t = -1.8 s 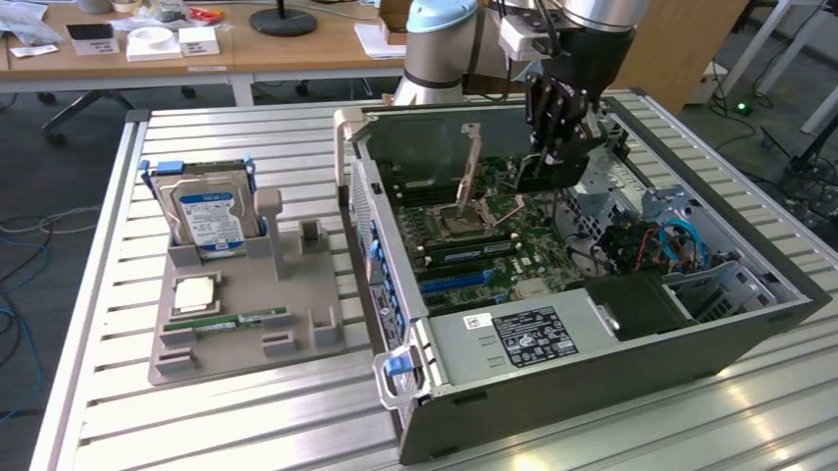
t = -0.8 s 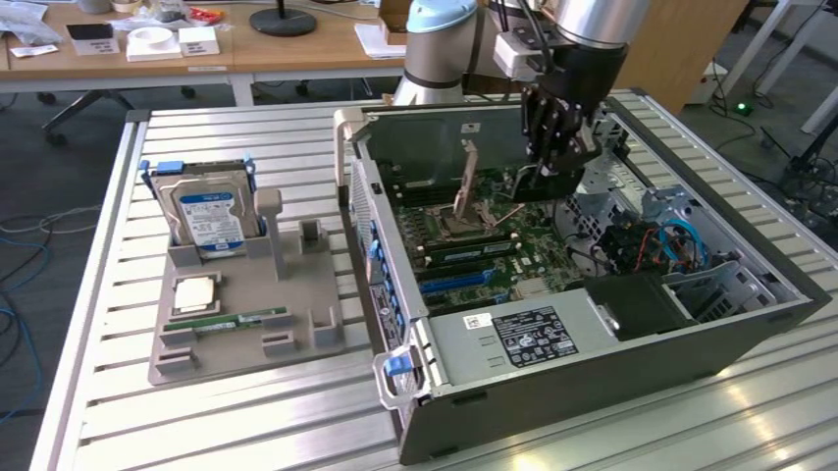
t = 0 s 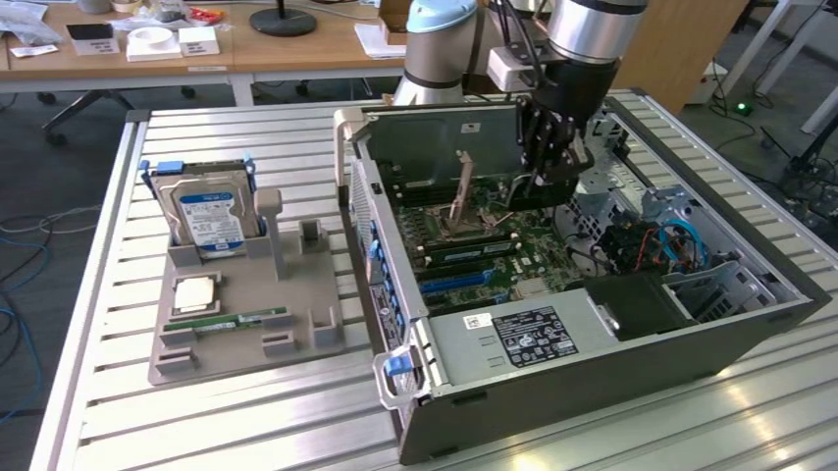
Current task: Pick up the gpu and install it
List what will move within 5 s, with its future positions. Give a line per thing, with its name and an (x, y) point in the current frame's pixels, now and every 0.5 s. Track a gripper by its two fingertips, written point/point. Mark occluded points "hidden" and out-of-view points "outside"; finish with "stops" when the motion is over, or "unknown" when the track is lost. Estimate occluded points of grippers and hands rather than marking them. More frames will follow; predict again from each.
graphics card with metal bracket: (516, 186) (516, 188) (515, 190) (514, 192) (513, 193) (512, 195) (510, 197) (509, 198) (507, 199) stops
gripper: (523, 184)/(529, 194) (523, 188)/(528, 197) (524, 189)/(529, 199) (525, 193)/(530, 202) (525, 196)/(530, 205) (523, 197)/(528, 206) (519, 198)/(524, 207) (519, 198)/(524, 207) (518, 198)/(523, 207) (512, 199)/(517, 208) (511, 200)/(516, 210)

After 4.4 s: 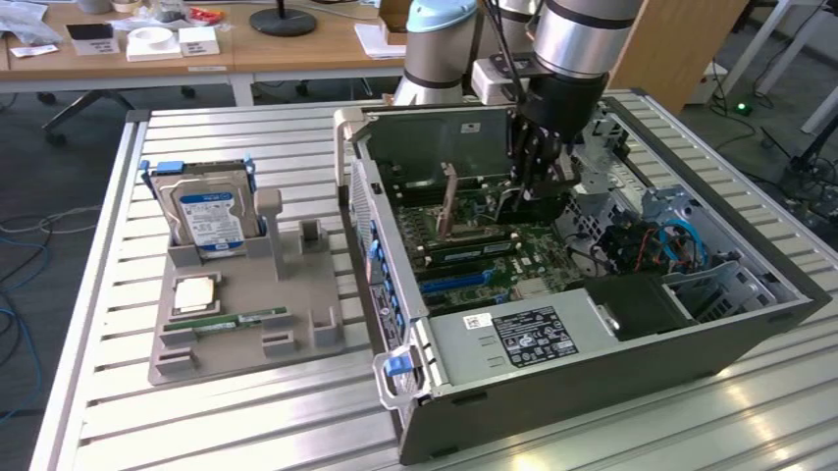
graphics card with metal bracket: (505, 200) (504, 203) (503, 207) (502, 210) (500, 213) (499, 218) (497, 221) (495, 225) (493, 227) stops
gripper: (513, 199)/(518, 208) (512, 199)/(516, 209) (509, 205)/(514, 214) (507, 208)/(512, 218) (508, 212)/(513, 222) (508, 216)/(513, 226) (506, 221)/(511, 231) (503, 224)/(508, 234) stops

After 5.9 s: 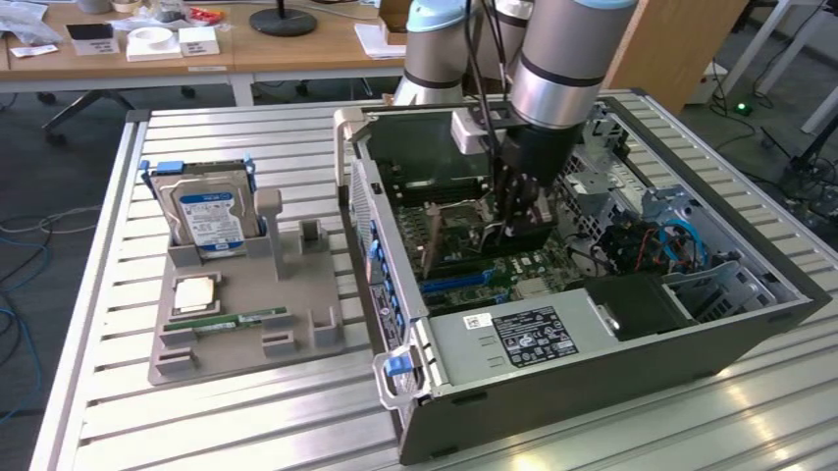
graphics card with metal bracket: (487, 233) (483, 234) (481, 237) (478, 239) (477, 240) (475, 241) (474, 241) (472, 242) stops
gripper: (496, 231)/(501, 241) (491, 232)/(495, 242) (489, 235)/(493, 245) (487, 237)/(491, 247) (486, 238)/(490, 248) (485, 239)/(490, 250) (484, 240)/(488, 250) (482, 241)/(486, 251) stops

